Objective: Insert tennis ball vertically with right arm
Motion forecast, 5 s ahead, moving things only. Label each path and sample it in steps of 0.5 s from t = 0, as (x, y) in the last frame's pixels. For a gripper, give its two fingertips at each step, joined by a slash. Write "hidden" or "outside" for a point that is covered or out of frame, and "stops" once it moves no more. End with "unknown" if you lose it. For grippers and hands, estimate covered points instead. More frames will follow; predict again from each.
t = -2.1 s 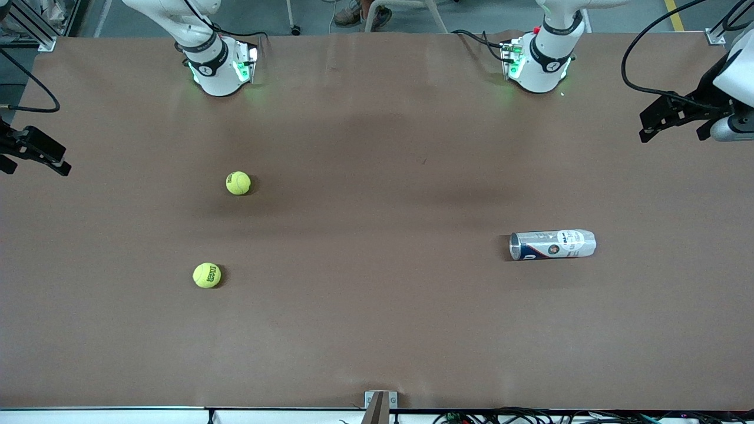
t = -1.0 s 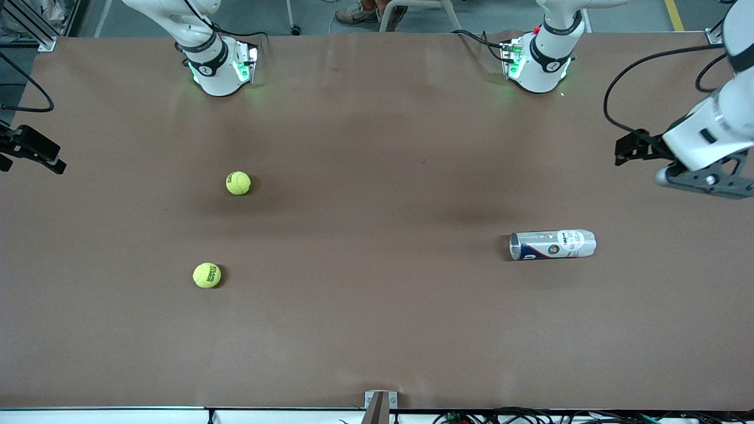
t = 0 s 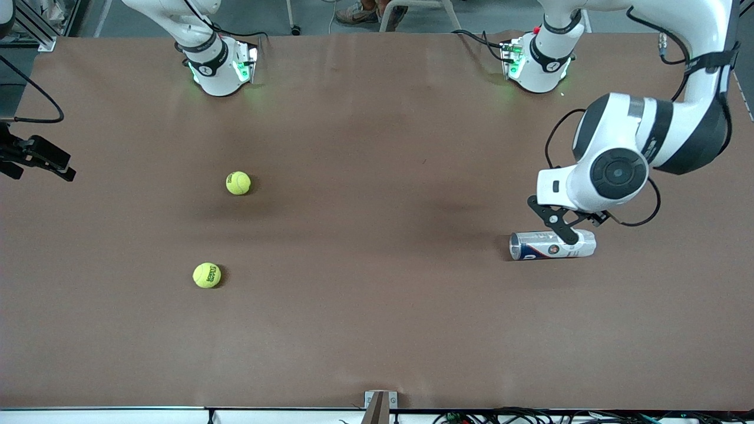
robot's left gripper: (558, 183)/(587, 210) (568, 192)/(586, 223) (584, 204)/(597, 236) (574, 214)/(584, 247) (561, 216)/(568, 249) (554, 220)/(560, 252) stops
robot's right gripper: (23, 175)/(72, 177) (13, 176)/(63, 178) (12, 176)/(63, 178) (19, 177)/(69, 178) (9, 175)/(60, 177) stops

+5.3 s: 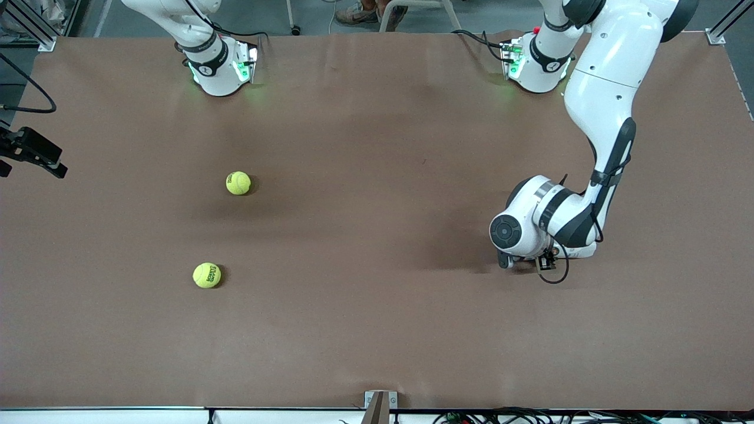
clear tennis ball can: (553, 245) (543, 246) (518, 252) (475, 254) (436, 265) (406, 269) (389, 270) (385, 269) (386, 268) (375, 258) (362, 246)
robot's left gripper: (555, 227)/(559, 252) (548, 227)/(551, 251) (519, 236)/(522, 260) (481, 238)/(487, 264) (438, 254)/(448, 279) (403, 261)/(414, 285) (385, 261)/(398, 282) (377, 261)/(394, 280) (378, 262)/(396, 280) (362, 247)/(380, 265) (356, 237)/(370, 257)
robot's right gripper: (11, 173)/(63, 174) (11, 173)/(63, 174) (15, 175)/(66, 176) (44, 187)/(91, 188) (91, 214)/(133, 213) (150, 254)/(185, 251) (172, 269)/(204, 267) (182, 272)/(213, 271) (185, 277)/(216, 276) (189, 276)/(219, 275) (195, 276)/(220, 275)

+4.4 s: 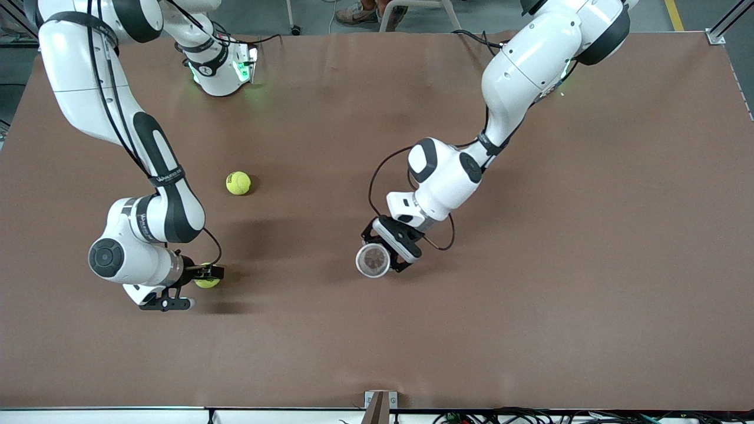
clear tennis ball can: (377, 260) (363, 246) stops
yellow tennis ball: (207, 276) (207, 276) (207, 275) (216, 264) (280, 232) (323, 221) (341, 227) (348, 231) (350, 232) (351, 231) (358, 236)
robot's left gripper: (366, 251)/(384, 269) (356, 238)/(371, 258) (356, 235)/(369, 255) stops
robot's right gripper: (188, 276)/(219, 275) (193, 276)/(221, 275) (197, 278)/(217, 277) (203, 267)/(226, 265) (275, 231)/(299, 233) (319, 217)/(344, 222) (340, 225)/(362, 234) (340, 228)/(361, 238) (342, 229)/(362, 240) (343, 228)/(362, 239) (343, 224)/(369, 239)

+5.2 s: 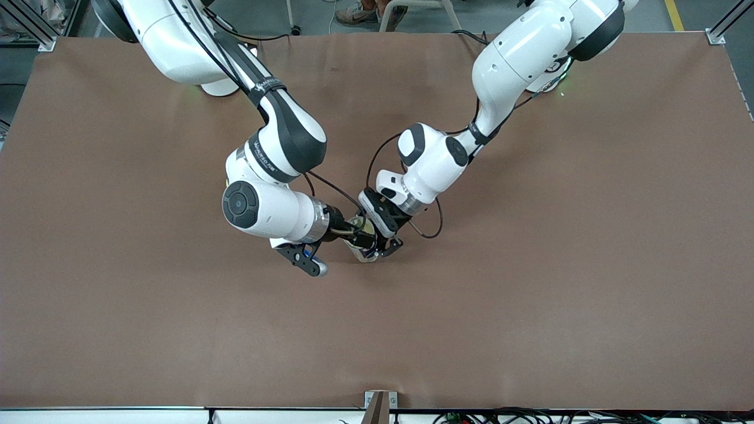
yellow tennis ball: (238, 183) hidden (238, 183) (238, 183) (238, 183) (238, 183) (238, 183) (238, 183) (238, 183) (232, 191) (241, 214)
robot's right gripper: (343, 222)/(371, 238) (319, 229)/(346, 248) (198, 229)/(231, 241) (196, 225)/(229, 230) (201, 195)/(233, 197) (214, 184)/(244, 186) (216, 183)/(245, 185) (220, 184)/(248, 185) (226, 185)/(246, 186) (219, 193)/(240, 194) (225, 216)/(248, 220)

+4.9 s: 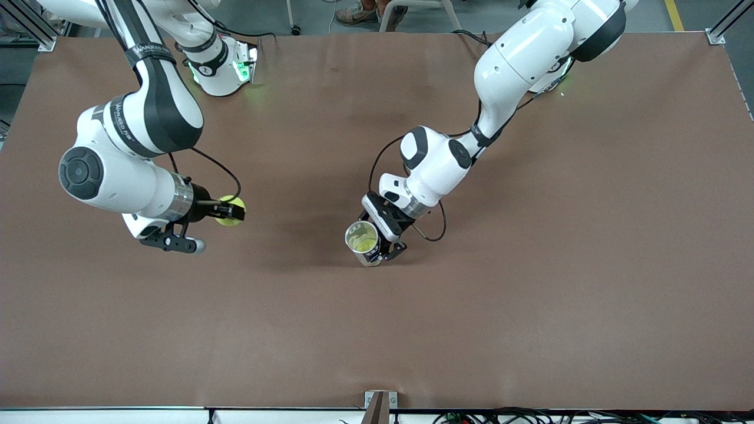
yellow tennis ball: (230, 211) (297, 232) (331, 242) (358, 236) (362, 235) (363, 238) (365, 239) (367, 239) (370, 240) (372, 244) (373, 245)
robot's left gripper: (362, 236)/(376, 257) (362, 236)/(376, 257) (362, 236)/(376, 257) (362, 236)/(376, 257) (362, 236)/(376, 257) (362, 236)/(376, 257) (362, 236)/(376, 257) (365, 235)/(383, 260) (373, 232)/(391, 257) (386, 238)/(405, 263) (417, 241)/(437, 266)
robot's right gripper: (218, 212)/(241, 215) (285, 232)/(305, 241) (322, 245)/(340, 257) (350, 230)/(366, 244) (350, 231)/(367, 245) (342, 229)/(365, 250) (319, 231)/(344, 253) (193, 219)/(228, 231) (70, 207)/(111, 210) outside/(43, 181) outside/(25, 181)

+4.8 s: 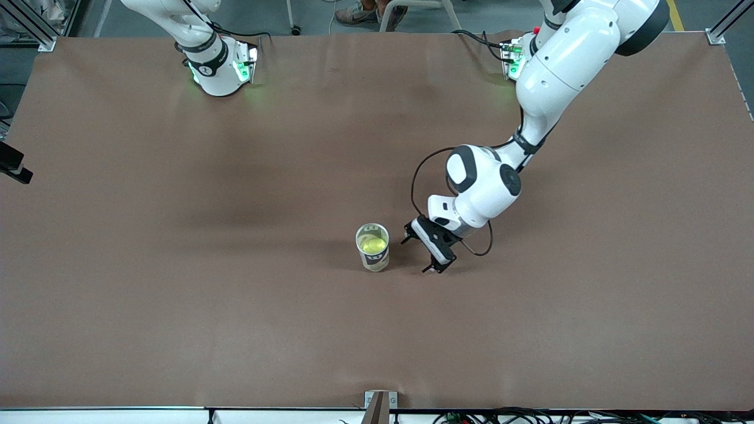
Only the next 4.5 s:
robot's left gripper: (408, 241)/(427, 266) (444, 244)/(465, 268) (500, 260)/(523, 286) (513, 265)/(544, 283) (548, 261)/(587, 271) (605, 245)/(654, 251) (665, 171)/(723, 169) (628, 144)/(680, 140) (614, 137)/(666, 132) (617, 135)/(669, 132)
robot's right gripper: outside/(28, 179) outside/(36, 172) (1, 165)/(51, 167) outside/(50, 163) outside/(49, 162) outside/(45, 162) outside/(49, 161) (7, 161)/(58, 161) (15, 153)/(63, 154) (18, 149)/(66, 150)

